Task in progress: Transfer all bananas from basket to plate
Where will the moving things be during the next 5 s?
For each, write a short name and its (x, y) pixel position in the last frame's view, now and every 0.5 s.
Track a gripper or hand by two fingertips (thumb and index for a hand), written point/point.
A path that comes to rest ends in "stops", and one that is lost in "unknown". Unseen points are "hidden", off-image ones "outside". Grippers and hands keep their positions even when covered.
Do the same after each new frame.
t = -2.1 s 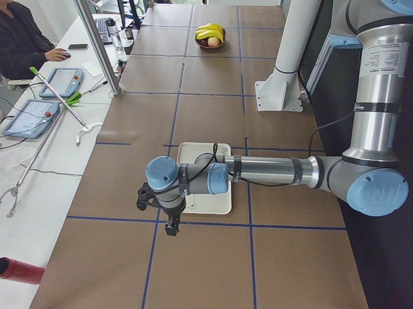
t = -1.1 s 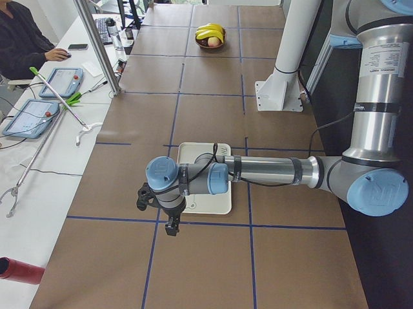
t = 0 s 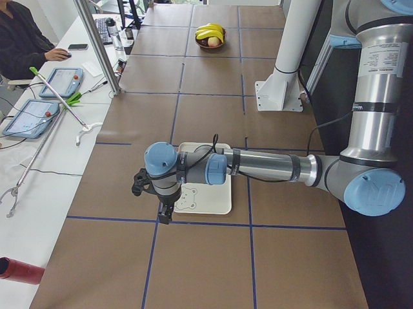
robot's left gripper: (169, 219)/(177, 196) (168, 217)/(176, 195) (168, 216)/(176, 194) (167, 213)/(175, 191) (167, 212)/(174, 190) stops
robot's right gripper: outside outside (199, 1)/outside (197, 6)/(197, 1) (201, 11)/(202, 6) (207, 18)/(209, 14) (213, 28)/(215, 22) (216, 33)/(217, 27) (216, 34)/(217, 28) (215, 33)/(216, 30) (213, 27)/(214, 25)

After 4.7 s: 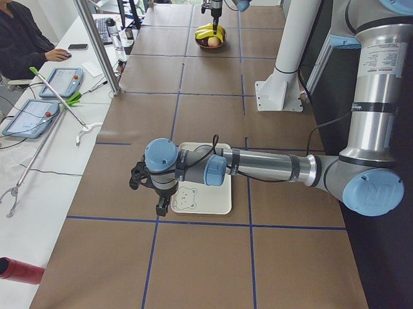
yellow banana: (211, 30) (209, 25) (206, 29) (204, 39) (204, 48) (210, 53) (216, 58) (221, 62) (220, 61) (220, 61) (212, 68)
person's hand: (66, 52)/(71, 55) (66, 52)/(71, 55) (66, 52)/(71, 55) (66, 52)/(71, 55) (66, 52)/(71, 55) (66, 52)/(71, 55) (66, 52)/(71, 55) (66, 52)/(71, 55) (66, 52)/(70, 55) (58, 46)/(62, 49) (49, 45)/(52, 49)
robot's left gripper: (165, 210)/(173, 188) (166, 209)/(173, 187) (162, 194)/(167, 172) (163, 164)/(164, 145) (171, 123)/(170, 105) (180, 85)/(177, 67) (197, 68)/(193, 51) (209, 66)/(204, 49) (211, 65)/(207, 50) (210, 62)/(209, 55) (206, 65)/(205, 58)
robot's right gripper: (215, 33)/(215, 30) (212, 22)/(213, 20) (206, 28)/(207, 27) (203, 39)/(204, 38) (208, 46)/(209, 45) (221, 57)/(221, 57) (225, 60)/(225, 60) (224, 59)/(224, 60) (223, 59)/(224, 59) (223, 59)/(224, 60) (223, 55)/(223, 58)

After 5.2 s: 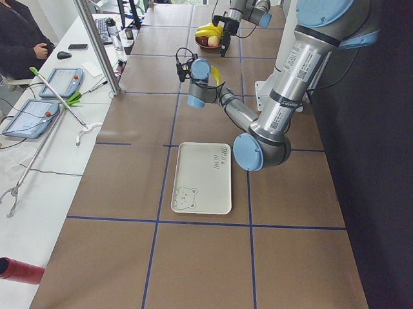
yellow banana: (208, 71) (205, 108) (203, 146) (200, 183) (199, 188) stops
robot's left gripper: (196, 72)/(194, 65) (184, 110)/(183, 103) (186, 159)/(185, 152) (191, 188)/(191, 181) (190, 185)/(190, 179) (193, 187)/(191, 173) (193, 180)/(192, 162) (191, 174)/(190, 156) (189, 171)/(188, 153) (188, 169)/(187, 152) (187, 168)/(186, 151)
robot's right gripper: (220, 53)/(221, 56) (209, 48)/(211, 49) (198, 43)/(201, 41) (193, 40)/(197, 37) (193, 39)/(196, 36) (193, 39)/(196, 36) (195, 28)/(197, 24) (203, 16)/(203, 10) (208, 16)/(209, 11) (210, 18)/(212, 13) (214, 26)/(215, 21)

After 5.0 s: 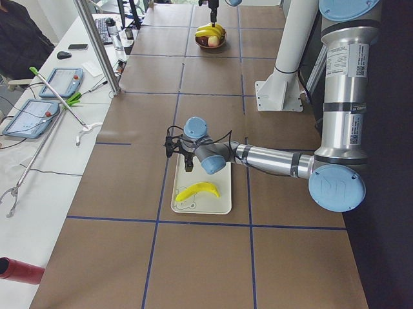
yellow banana: (210, 29) (210, 29) (210, 29) (210, 29) (210, 29) (210, 29) (210, 29) (206, 21) (202, 13) (206, 30) (210, 48)
robot's left gripper: (187, 168)/(186, 151) (187, 167)/(186, 150) (187, 167)/(186, 150) (187, 167)/(186, 150) (187, 167)/(186, 150) (187, 167)/(186, 150) (187, 167)/(186, 150) (187, 167)/(186, 149) (186, 164)/(185, 146) (179, 137)/(176, 120) (185, 104)/(182, 86)
robot's right gripper: (214, 25)/(215, 21) (214, 27)/(215, 22) (213, 27)/(214, 22) (213, 28)/(215, 23) (214, 29)/(215, 24) (214, 29)/(215, 24) (214, 28)/(214, 25) (212, 16)/(212, 14) (206, 13)/(207, 11) (200, 33)/(201, 32) (208, 49)/(209, 49)

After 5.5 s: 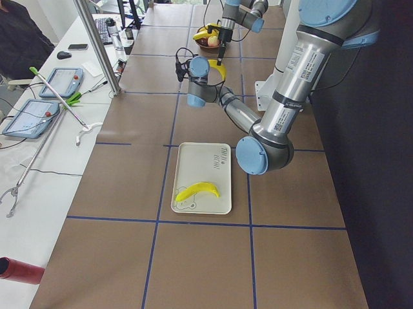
yellow banana: (214, 66) (215, 66) (216, 67) (216, 69) (209, 76) (203, 82) (200, 99) (200, 124) (202, 152) (203, 170) (201, 176)
robot's left gripper: (197, 81)/(195, 63) (205, 73)/(202, 56) (210, 71)/(207, 55) (210, 70)/(208, 58) (207, 69)/(206, 63) (198, 81)/(196, 75) (193, 116)/(192, 111) (199, 149)/(197, 144) (197, 169)/(196, 164) (194, 179)/(192, 170) (191, 170)/(188, 155)
robot's right gripper: (218, 64)/(218, 64) (220, 65)/(219, 65) (220, 65)/(219, 65) (220, 65)/(220, 65) (221, 63)/(220, 63) (224, 55)/(223, 55) (217, 49)/(218, 47) (208, 40)/(209, 36) (204, 37)/(204, 32) (204, 36)/(204, 30) (204, 31)/(204, 25)

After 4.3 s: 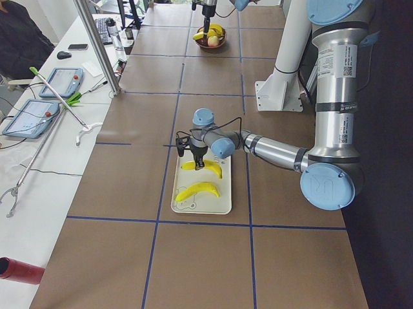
yellow banana: (203, 167) (202, 174) stops
yellow banana: (212, 28) (212, 28) (212, 28) (212, 28) (212, 28) (212, 28) (212, 28) (212, 28) (211, 27) (208, 28) (205, 33)
robot's left gripper: (196, 174)/(195, 168) (193, 179)/(189, 165) (192, 157)/(189, 142) (191, 144)/(187, 129) (190, 139)/(186, 124) (192, 135)/(187, 120) (192, 135)/(188, 121) (192, 136)/(188, 121) (192, 136)/(188, 121) (192, 136)/(188, 121) (190, 128)/(186, 113)
robot's right gripper: (204, 36)/(204, 31) (204, 34)/(204, 28) (206, 26)/(205, 20) (211, 21)/(210, 14) (214, 17)/(215, 12) (212, 20)/(215, 17) (212, 23)/(216, 21) (214, 27)/(218, 24) (214, 27)/(216, 26) (211, 17)/(213, 16) (206, 12)/(207, 12)

